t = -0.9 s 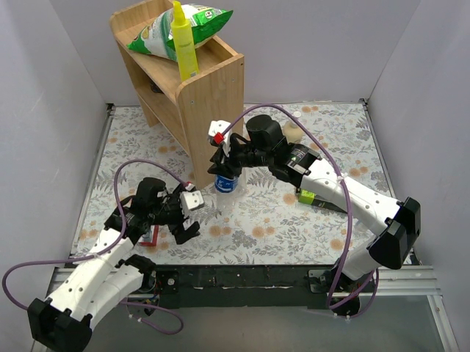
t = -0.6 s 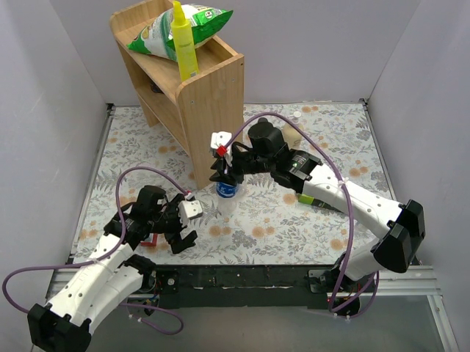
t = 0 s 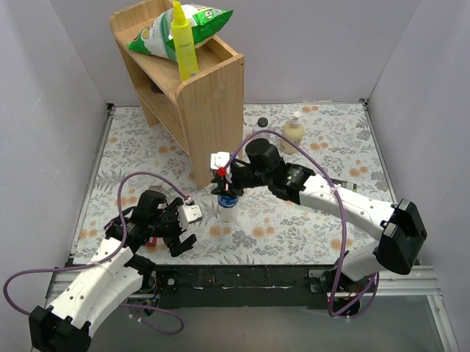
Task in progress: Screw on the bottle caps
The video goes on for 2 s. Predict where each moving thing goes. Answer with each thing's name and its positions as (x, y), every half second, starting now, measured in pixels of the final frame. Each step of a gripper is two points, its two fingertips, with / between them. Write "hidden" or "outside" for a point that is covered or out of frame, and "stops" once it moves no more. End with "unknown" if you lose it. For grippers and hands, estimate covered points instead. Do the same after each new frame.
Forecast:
robot's right gripper: (211, 192)/(211, 183) (211, 194)/(212, 185) (214, 199)/(214, 188) (213, 204)/(214, 188) (210, 200)/(212, 175)

